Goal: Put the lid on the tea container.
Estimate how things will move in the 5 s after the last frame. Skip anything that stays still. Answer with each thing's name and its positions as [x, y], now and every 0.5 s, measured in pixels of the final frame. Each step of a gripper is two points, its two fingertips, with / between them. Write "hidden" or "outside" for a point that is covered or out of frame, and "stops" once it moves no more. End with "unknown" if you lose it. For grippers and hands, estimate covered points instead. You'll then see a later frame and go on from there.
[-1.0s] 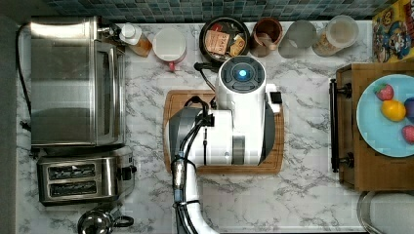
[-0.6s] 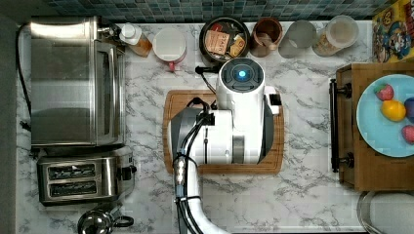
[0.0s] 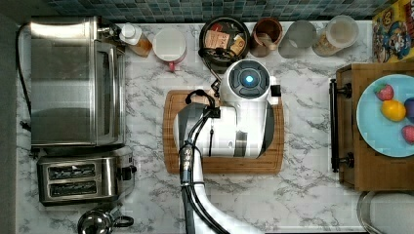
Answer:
round wooden lid: [212, 111] [213, 108] [220, 98] [223, 75] [226, 51] [226, 37] hidden hidden hidden hidden hidden
gripper: [241, 108]/[230, 98] [241, 106]/[230, 96] [245, 94]/[233, 84] [248, 68]/[236, 58] [249, 39]/[236, 29] [244, 28]/[231, 18] [239, 37]/[227, 28] [237, 39]/[225, 31] [244, 46]/[220, 29] [249, 39]/[225, 21] [245, 25]/[219, 6]

